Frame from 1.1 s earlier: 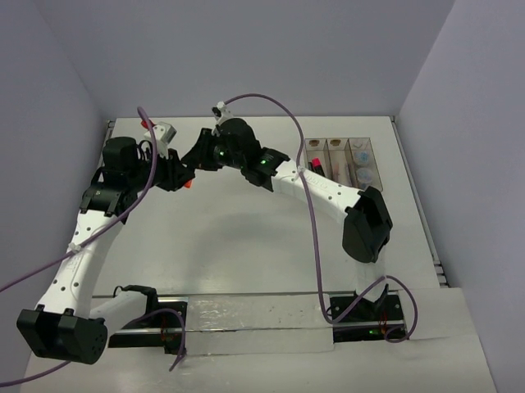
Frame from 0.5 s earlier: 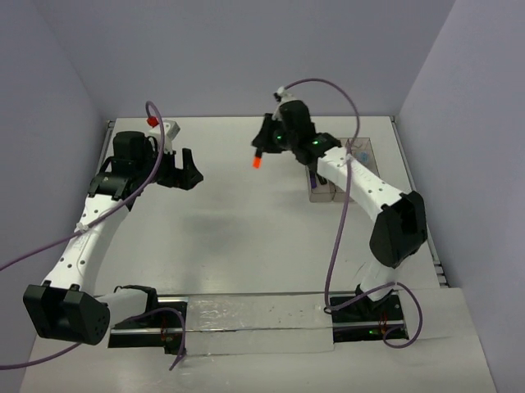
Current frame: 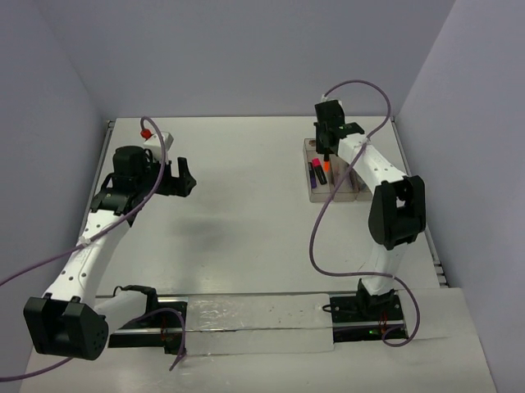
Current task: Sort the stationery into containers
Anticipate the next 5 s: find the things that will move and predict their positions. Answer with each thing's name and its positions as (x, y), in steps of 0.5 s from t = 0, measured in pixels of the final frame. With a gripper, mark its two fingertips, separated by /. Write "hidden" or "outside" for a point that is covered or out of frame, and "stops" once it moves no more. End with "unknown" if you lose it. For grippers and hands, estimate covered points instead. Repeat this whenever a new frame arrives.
black highlighter with orange cap: (326, 161) (322, 185) (320, 185) (320, 185) (320, 185) (320, 185) (320, 185) (320, 185) (320, 185) hidden hidden
pastel purple highlighter: hidden hidden hidden hidden (157, 156) (160, 158) (166, 162) (170, 159) (183, 148) (184, 154) (188, 157)
left gripper: (195, 183)/(183, 159) (194, 186)/(184, 160) (187, 175)/(175, 154) (178, 161)/(160, 155) (168, 150)/(149, 156) (164, 156)/(156, 159) (168, 159)/(162, 162) (172, 157)/(166, 160) (185, 150)/(180, 147) (185, 155)/(181, 153) (188, 157)/(184, 154)
right gripper: (320, 152)/(329, 154) (309, 160)/(326, 160) (310, 162)/(326, 161) (310, 165)/(325, 166) (311, 167)/(325, 170) (309, 164)/(324, 170) (307, 159)/(323, 170) (305, 157)/(322, 170) (251, 146)/(274, 157) (199, 141)/(212, 155) (190, 138)/(201, 153)

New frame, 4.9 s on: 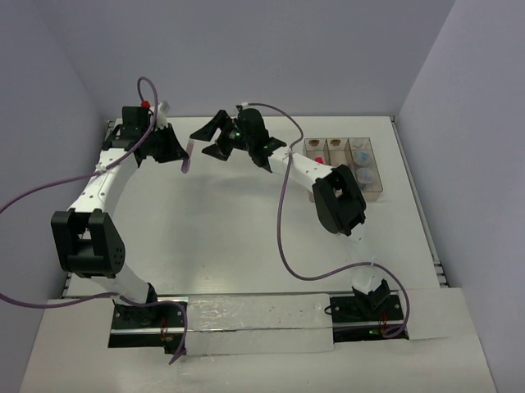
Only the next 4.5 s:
pastel purple highlighter: (188, 156) (189, 160) (194, 163) (216, 165) (302, 153) (318, 167) stops
left gripper: (188, 156)/(184, 154) (190, 160)/(186, 156) (193, 161)/(189, 158) (199, 160)/(189, 130) (194, 156)/(180, 127) (183, 159)/(169, 130) (167, 164)/(156, 136) (150, 199)/(138, 167) (142, 214)/(127, 185) (140, 216)/(125, 187)
right gripper: (190, 137)/(202, 151) (188, 145)/(199, 160) (191, 154)/(197, 161) (214, 156)/(219, 163) (298, 141)/(306, 145) (315, 153)/(329, 154) (324, 159)/(338, 160) (354, 187)/(367, 194) (364, 202)/(375, 213) (365, 204)/(376, 216)

